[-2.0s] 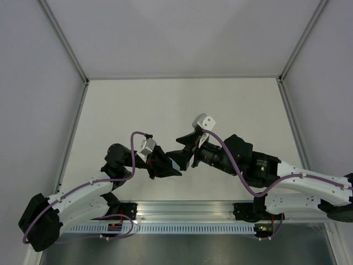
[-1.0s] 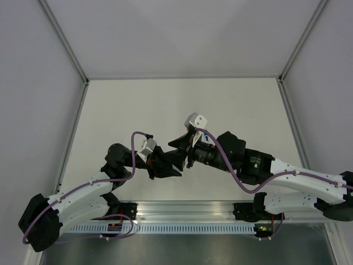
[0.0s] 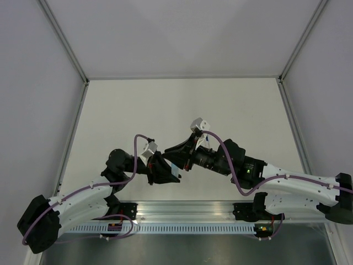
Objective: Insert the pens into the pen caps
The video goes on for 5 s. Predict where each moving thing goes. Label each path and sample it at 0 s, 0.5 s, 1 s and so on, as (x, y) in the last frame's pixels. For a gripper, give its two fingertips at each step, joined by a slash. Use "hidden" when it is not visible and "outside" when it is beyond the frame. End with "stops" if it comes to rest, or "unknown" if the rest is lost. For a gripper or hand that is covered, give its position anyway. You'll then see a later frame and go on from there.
light blue highlighter: (175, 166) (173, 165) (173, 159) (173, 153) (173, 145) (183, 142) (198, 142) (199, 145) stops
robot's left gripper: (181, 177)/(180, 178) (176, 175)/(176, 177) (175, 174)/(175, 176) (176, 165)/(176, 166) (177, 156)/(177, 158) (177, 146)/(179, 159) (164, 138)/(174, 144) (150, 136)/(164, 138) (136, 136)/(150, 128) (119, 151)/(126, 136) (122, 164)/(127, 152)
robot's right gripper: (163, 154)/(164, 152) (162, 154)/(164, 152) (163, 153)/(164, 151) (165, 145)/(169, 142) (169, 144)/(173, 141) (184, 131)/(186, 131) (196, 143)/(198, 142) (194, 144)/(196, 144) (195, 132)/(200, 132) (195, 140)/(200, 139) (193, 140)/(199, 139)

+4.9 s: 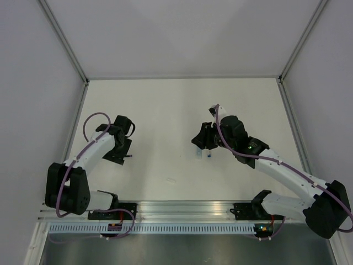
thin purple pen: (121, 156) (121, 156) (121, 157) (130, 154) (143, 148) (157, 142) (160, 142) (159, 142) (156, 143) (153, 144) (139, 144)
robot's left gripper: (122, 163)/(126, 150) (124, 164)/(128, 154) (125, 162)/(126, 156) (125, 162)/(125, 162) (140, 145)/(140, 145) (160, 149)/(160, 149) (162, 149)/(162, 149) (162, 149)/(163, 149) (162, 147)/(164, 148) (161, 147)/(161, 147) (151, 147)/(151, 147)
robot's right gripper: (193, 140)/(199, 139) (193, 140)/(198, 138) (193, 140)/(199, 138) (192, 140)/(198, 138) (187, 136)/(195, 133) (165, 130)/(171, 127) (157, 134)/(163, 131) (155, 135)/(155, 135) (151, 137)/(151, 137) (156, 140)/(164, 136) (168, 158)/(176, 151)

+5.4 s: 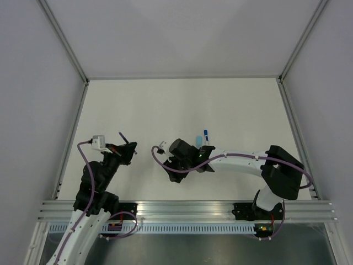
thin purple pen: (128, 143) (126, 144) (124, 145) (124, 145) (124, 145) (123, 145) (123, 145) (122, 145) (122, 147) stops
robot's left gripper: (135, 142)/(135, 142) (132, 144)/(132, 144) (131, 144)/(131, 144) (131, 144)/(131, 144) (130, 144)/(130, 144) (130, 144)/(130, 144) (130, 144)/(130, 144) (128, 144)/(128, 144) (128, 145)/(128, 145) (130, 147)/(130, 147) (129, 147)/(129, 147)
robot's right gripper: (171, 179)/(176, 172) (170, 185)/(173, 179) (171, 179)/(173, 177) (172, 178)/(175, 175) (174, 179)/(177, 175) (181, 175)/(185, 170) (180, 168)/(187, 164) (175, 155)/(183, 158) (174, 161)/(180, 166) (175, 165)/(180, 170) (176, 169)/(180, 172)

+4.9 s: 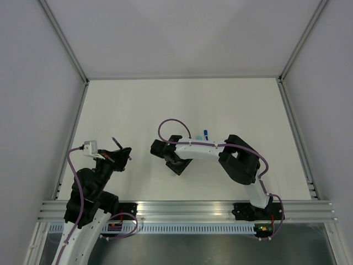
thin purple pen: (122, 149) (122, 149) (128, 149) (142, 151) (155, 158) (164, 164) stops
clear pen cap: (178, 173) (178, 173) (179, 172) hidden hidden hidden (167, 136) (164, 139) (163, 143) (162, 146) (161, 141)
robot's left gripper: (129, 147)/(129, 147) (129, 147)/(129, 147) (136, 149)/(136, 149) (150, 152)/(150, 152) (160, 159)/(160, 159) (170, 168)/(170, 168) stops
robot's right gripper: (175, 168)/(180, 172) (179, 171)/(180, 171) (182, 167)/(183, 167) (185, 164)/(186, 163) (184, 153)/(185, 153) (174, 128)/(175, 128) (166, 132)/(167, 132) (163, 135)/(164, 135) (163, 141)/(164, 141) (162, 142)/(163, 142) (161, 138)/(162, 137)

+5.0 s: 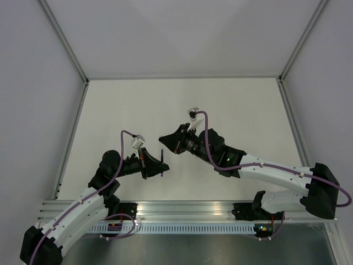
clear pen cap: (161, 141) (161, 144) (162, 146) (163, 146) (163, 142) (163, 148) (161, 150) (161, 150) (161, 150) (163, 149) (167, 146)
robot's right gripper: (161, 138)/(162, 138) (161, 142)/(161, 141) (161, 144)/(161, 144) (162, 144)/(163, 143) (164, 147)/(174, 142) (158, 140)/(168, 133) (153, 144)/(160, 138) (152, 144)/(158, 139) (155, 143)/(155, 143) (158, 143)/(158, 143) (163, 138)/(163, 138)

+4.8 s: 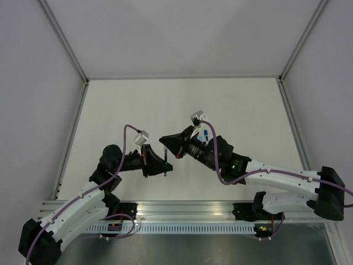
thin purple pen: (165, 163) (168, 160) (166, 161) (165, 161) (158, 140) (160, 146) (162, 148) (179, 132) (185, 152) (186, 150) (188, 151)
clear pen cap: (165, 147) (169, 144) (168, 145) (169, 145) (156, 123) (158, 129) (159, 131) (179, 115) hidden hidden (190, 138)
robot's left gripper: (172, 166)/(172, 166) (173, 163)/(173, 163) (171, 163)/(171, 163) (170, 162)/(170, 162) (165, 140)/(165, 140) (167, 148)/(167, 148) (168, 152)/(168, 152) (165, 149)/(171, 156) (151, 143)/(163, 147) stops
robot's right gripper: (161, 140)/(161, 140) (165, 138)/(165, 138) (164, 139)/(164, 139) (167, 139)/(167, 139) (156, 156)/(161, 153) (159, 146)/(167, 141) (158, 141)/(160, 139) (179, 122)/(179, 122) (186, 144)/(186, 144) (186, 142)/(192, 143) (198, 139)/(215, 138)

